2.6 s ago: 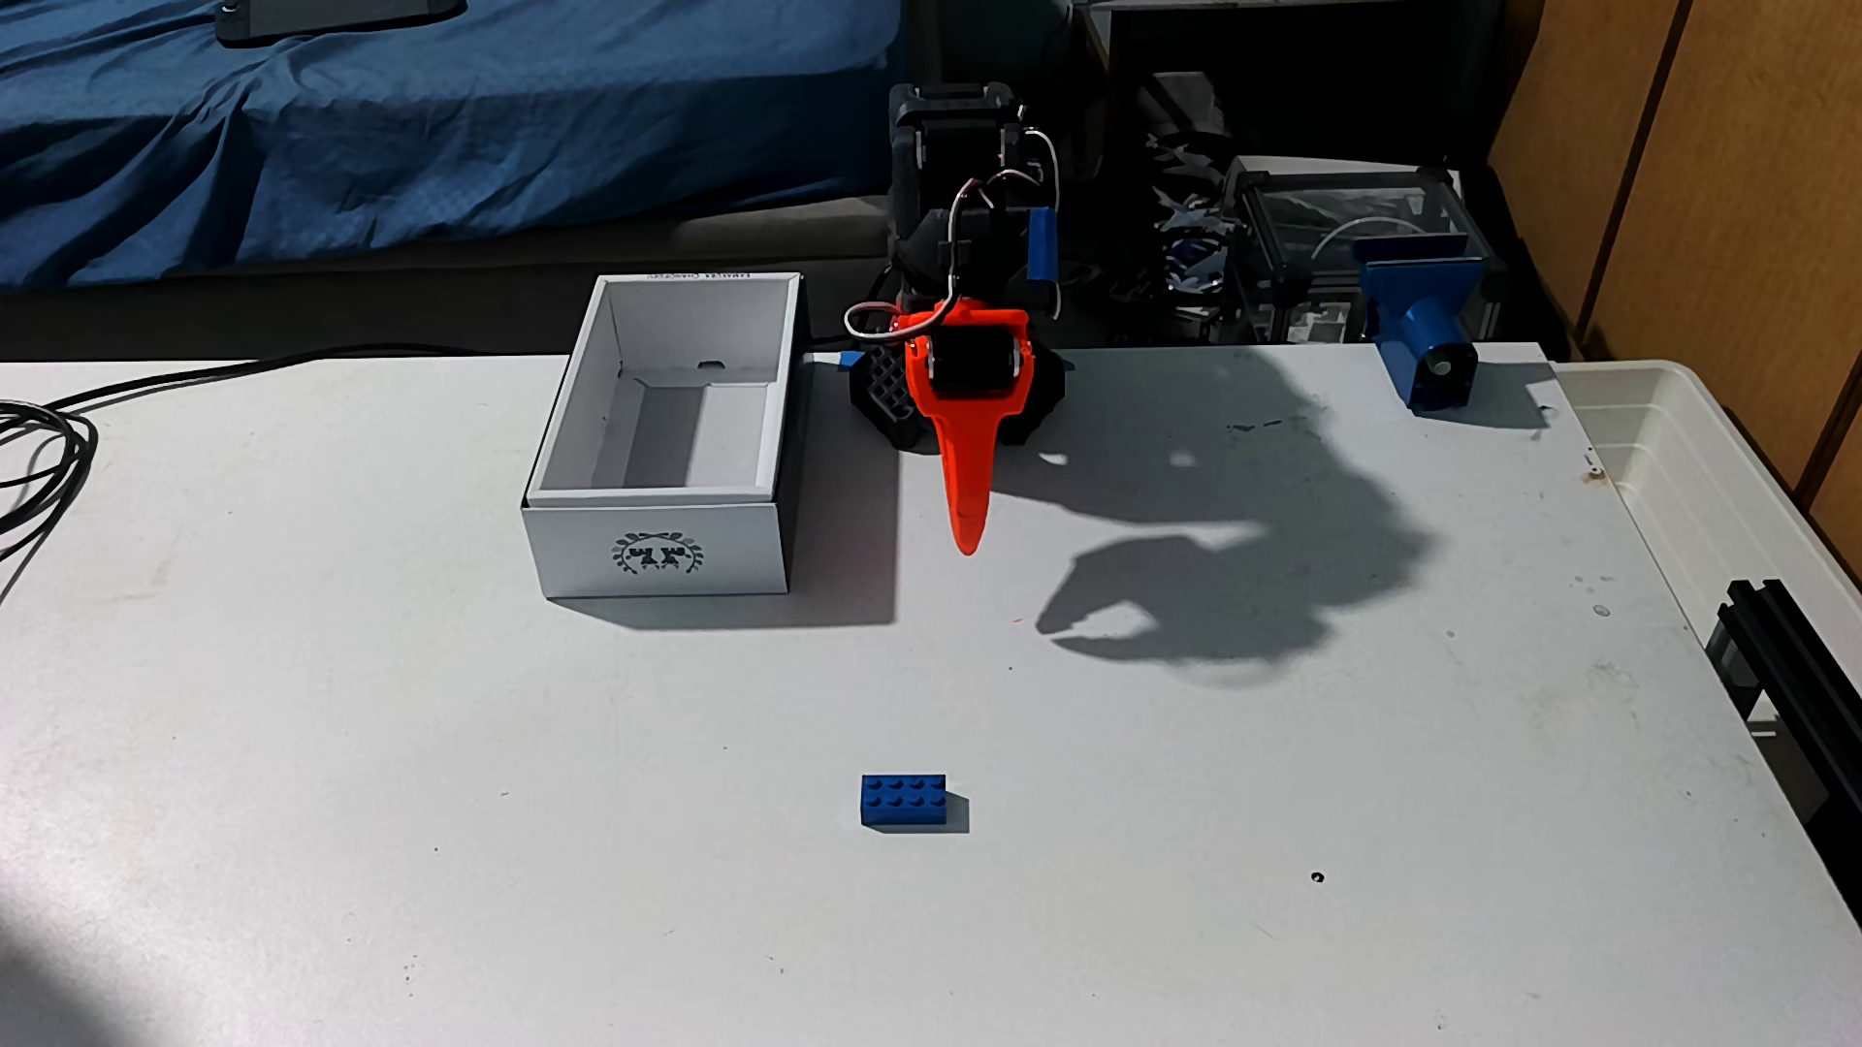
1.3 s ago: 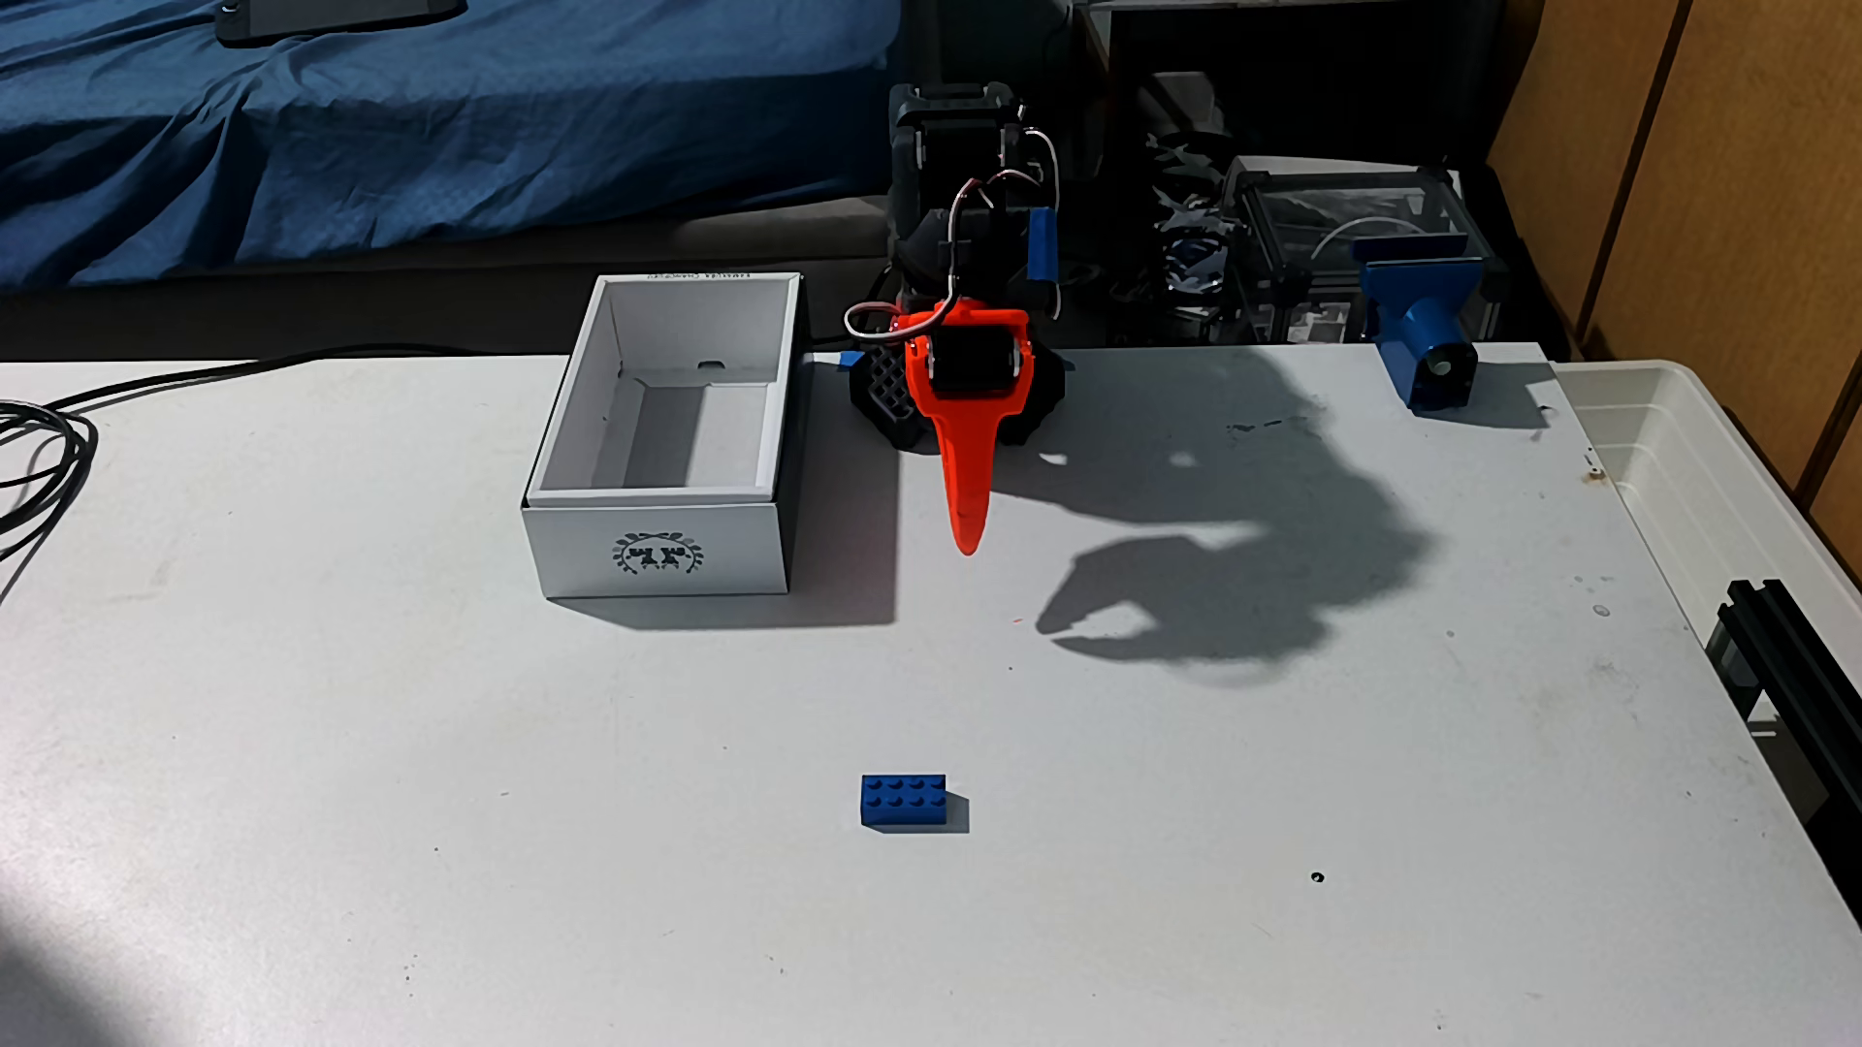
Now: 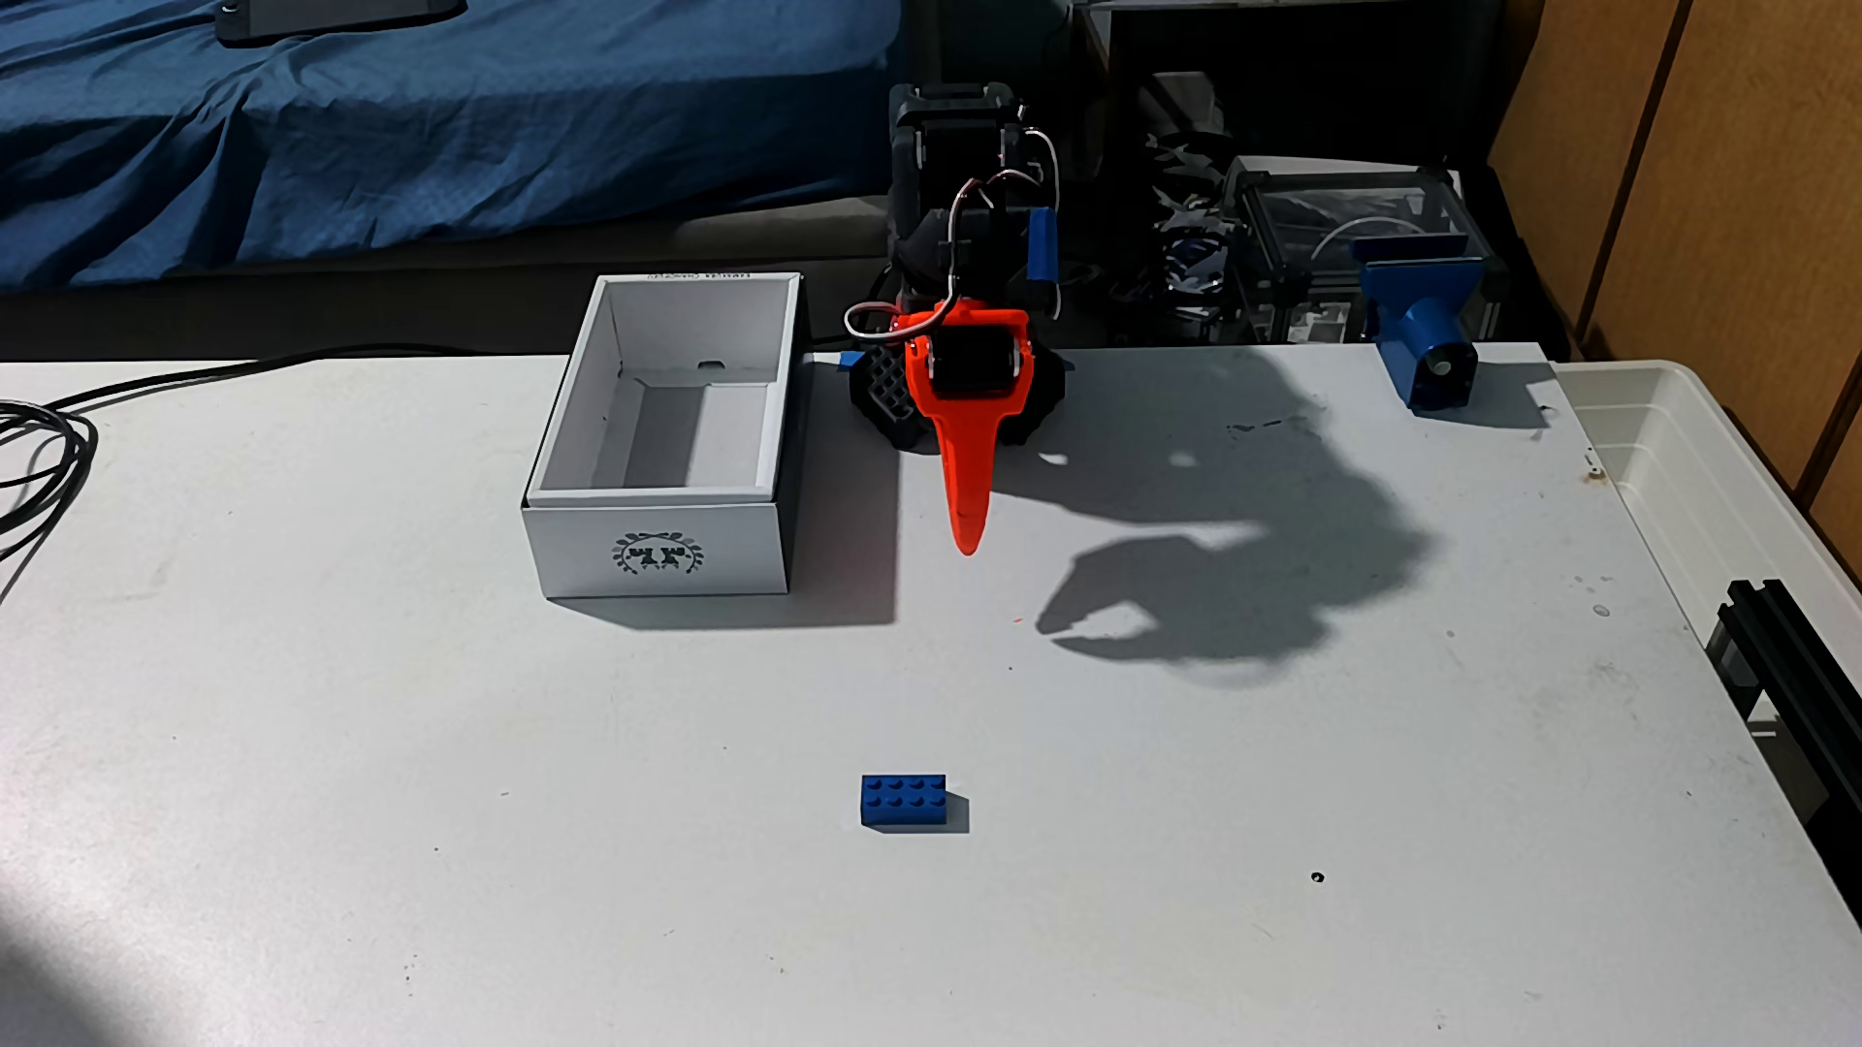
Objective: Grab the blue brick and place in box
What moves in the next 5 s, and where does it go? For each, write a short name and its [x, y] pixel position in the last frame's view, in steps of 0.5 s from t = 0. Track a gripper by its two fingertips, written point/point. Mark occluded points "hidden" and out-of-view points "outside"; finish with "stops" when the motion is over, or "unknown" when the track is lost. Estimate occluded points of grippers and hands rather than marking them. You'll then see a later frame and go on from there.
gripper: [966, 556]/[966, 556] [966, 556]/[966, 556] [966, 556]/[966, 556] [966, 556]/[966, 556] [967, 557]/[967, 557] [931, 563]/[931, 563] [810, 487]/[810, 487] [776, 467]/[776, 467] [771, 559]/[770, 559] [826, 624]/[826, 625] [865, 700]/[865, 701]

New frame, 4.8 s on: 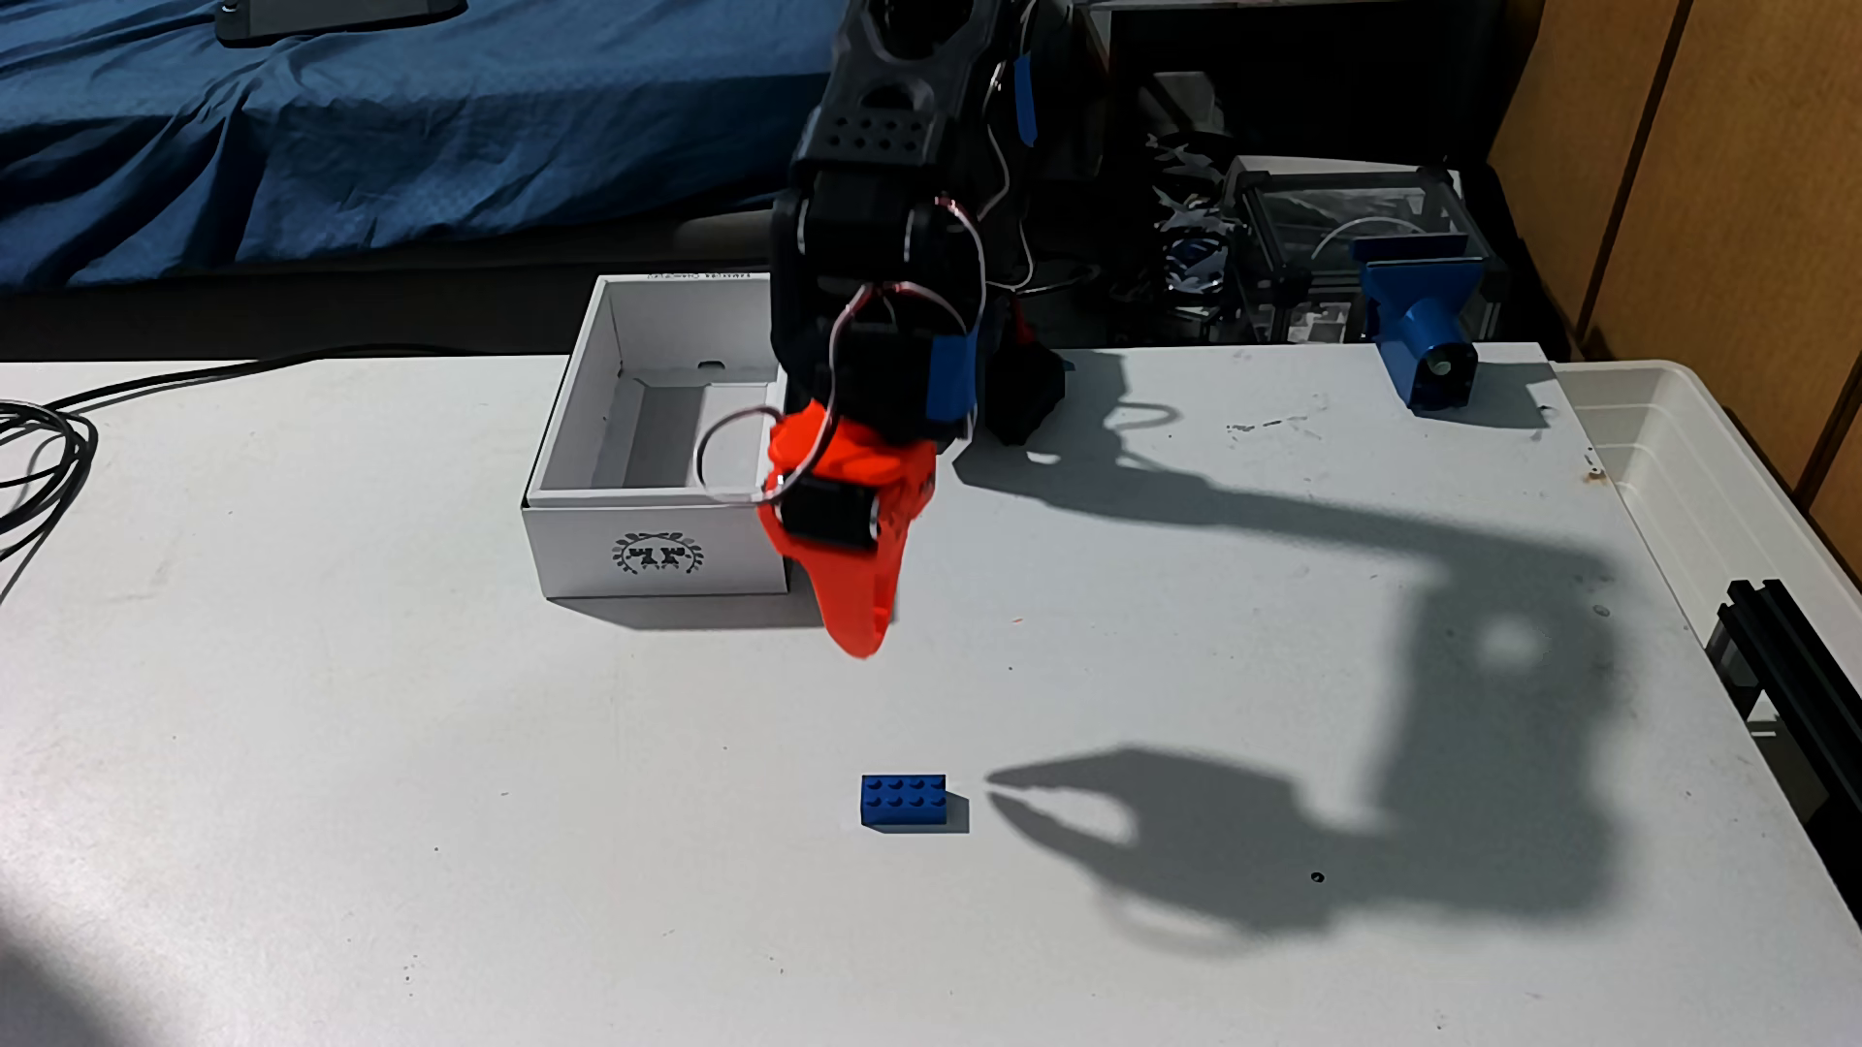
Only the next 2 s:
gripper: [863, 663]/[863, 664] [859, 736]/[859, 736] [898, 747]/[885, 780] [917, 771]/[892, 846] [921, 768]/[912, 847]

